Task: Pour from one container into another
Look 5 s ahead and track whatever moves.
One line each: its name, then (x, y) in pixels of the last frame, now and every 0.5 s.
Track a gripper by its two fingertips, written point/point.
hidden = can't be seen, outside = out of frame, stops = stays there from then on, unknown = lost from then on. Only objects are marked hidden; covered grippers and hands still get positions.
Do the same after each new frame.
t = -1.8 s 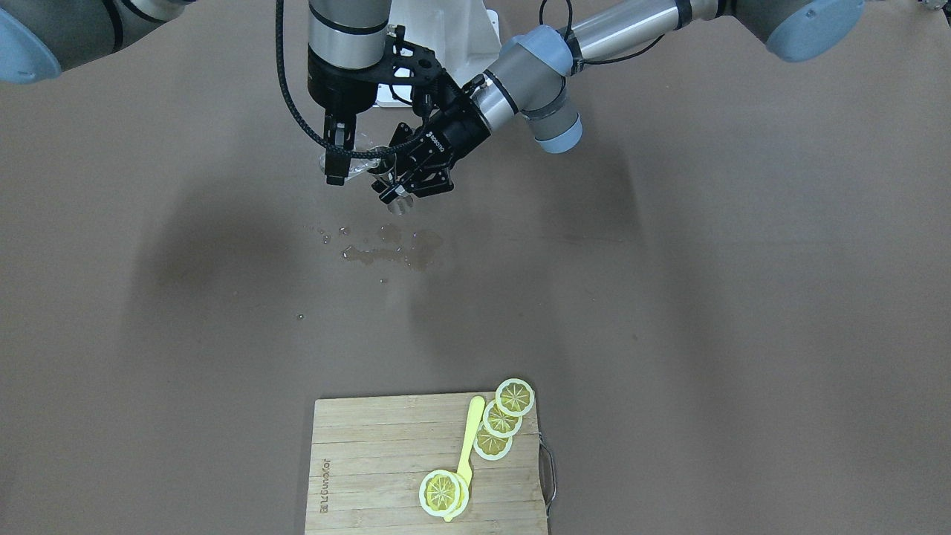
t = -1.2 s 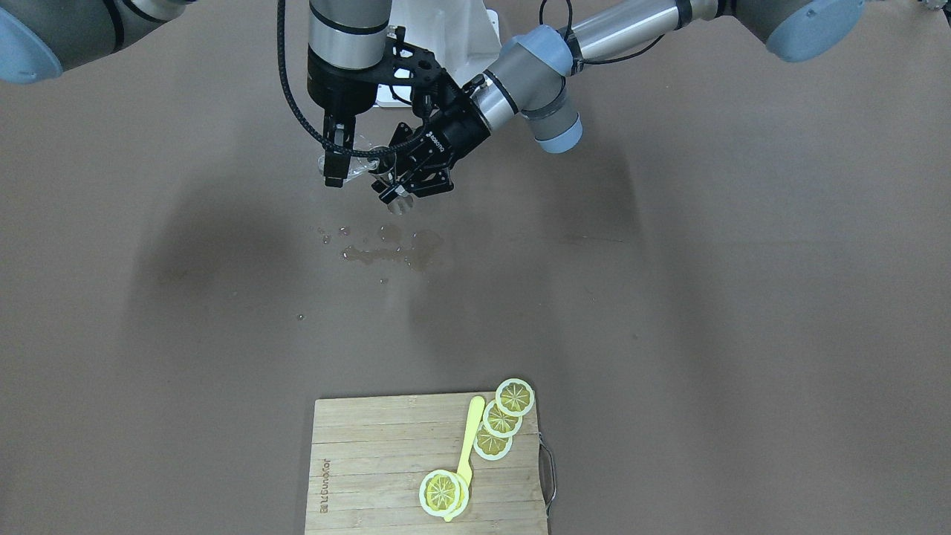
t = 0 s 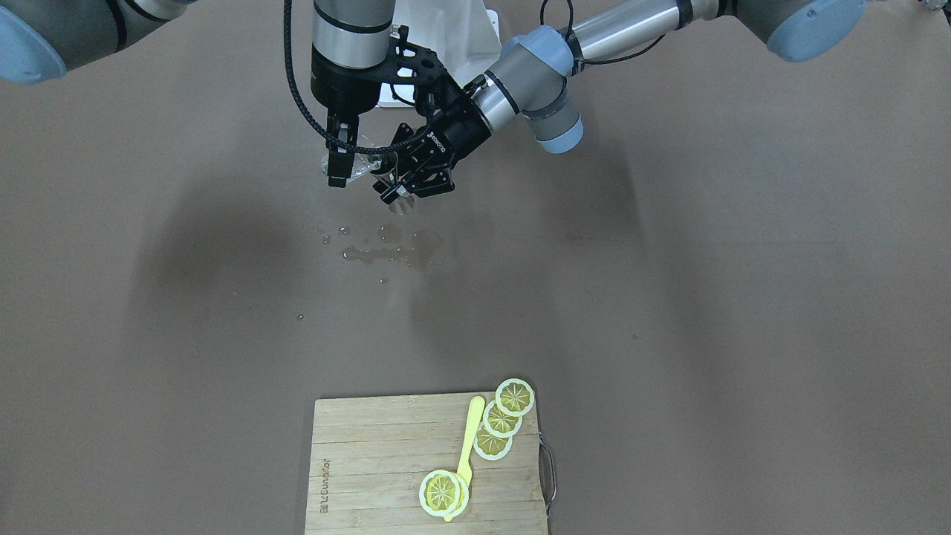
clear glass measuring cup: (351, 160) (352, 152) (342, 126) (321, 126) (281, 147) (222, 189) (163, 232) (130, 274) (126, 295) (145, 298) (163, 297)
steel jigger: (392, 181) (392, 181) (392, 181) (405, 192) (429, 208) (463, 226) (497, 244) (530, 259) (562, 269) (595, 274) (614, 285)
robot's left gripper: (382, 200)/(376, 191) (383, 200)/(376, 191) (383, 200)/(377, 191) (396, 211)/(389, 202) (421, 233)/(414, 224) (467, 252)/(458, 244) (494, 269)/(484, 262) (520, 284)/(509, 277) (561, 292)/(547, 286) (612, 295)/(599, 290) (614, 312)/(601, 306)
robot's right gripper: (337, 161)/(336, 186) (338, 152)/(337, 177) (327, 130)/(325, 155) (310, 127)/(306, 153) (280, 145)/(273, 172) (233, 171)/(222, 202) (176, 230)/(164, 264) (140, 275)/(129, 309) (129, 292)/(119, 324) (156, 294)/(143, 324) (187, 297)/(174, 326)

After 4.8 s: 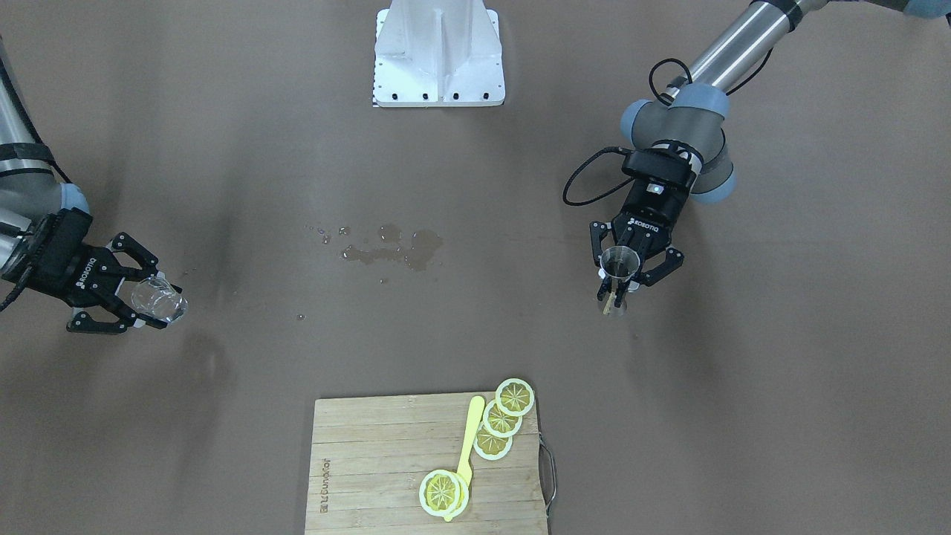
clear glass measuring cup: (157, 300) (172, 292) (186, 284) stops
steel jigger: (617, 278) (610, 297) (604, 315) (600, 317) stops
robot's left gripper: (615, 305)/(602, 300) (607, 327)/(594, 321) (604, 341)/(591, 335) stops
robot's right gripper: (179, 295)/(166, 324) (199, 297)/(186, 324) (202, 280)/(192, 306) (199, 277)/(191, 303) (201, 278)/(194, 303) (202, 277)/(194, 306) (200, 266)/(186, 312) (204, 262)/(189, 309) (202, 257)/(186, 306) (180, 250)/(161, 303) (138, 246)/(114, 305)

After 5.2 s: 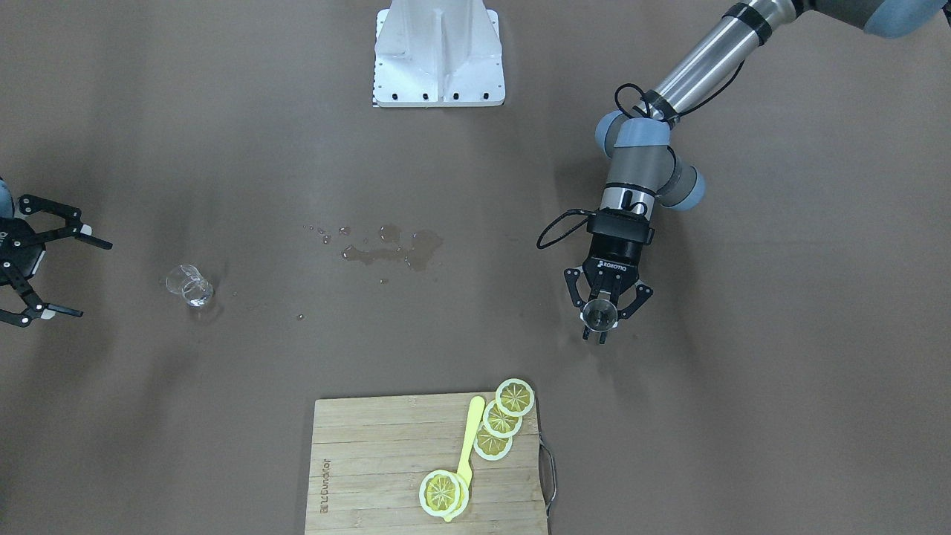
robot's left gripper: (599, 343)/(586, 339) (594, 340)/(581, 336) (589, 337)/(577, 333) (587, 335)/(575, 332) (589, 334)/(572, 329) (591, 334)/(567, 327) (596, 330)/(565, 321) (614, 320)/(559, 303) (629, 299)/(572, 281) (659, 256)/(599, 236) (739, 234)/(673, 223)
robot's right gripper: (111, 250)/(83, 311) (79, 278)/(42, 338) (57, 313)/(8, 366) (23, 315)/outside outside outside outside outside outside outside outside

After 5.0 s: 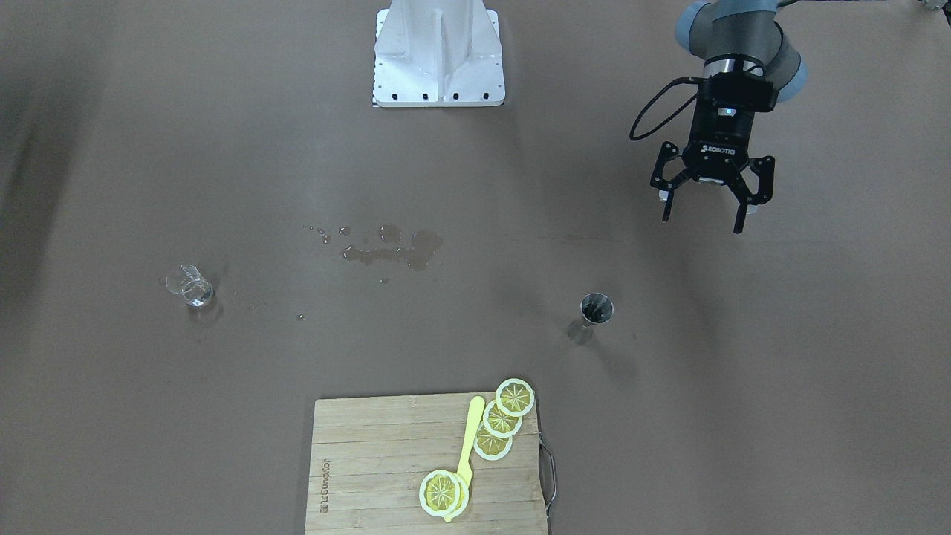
robot's left gripper: (734, 234)/(667, 222) (782, 240)/(717, 231) (817, 235)/(760, 220) (856, 212)/(807, 199) (916, 195)/(868, 185) outside/(934, 165) outside outside stops

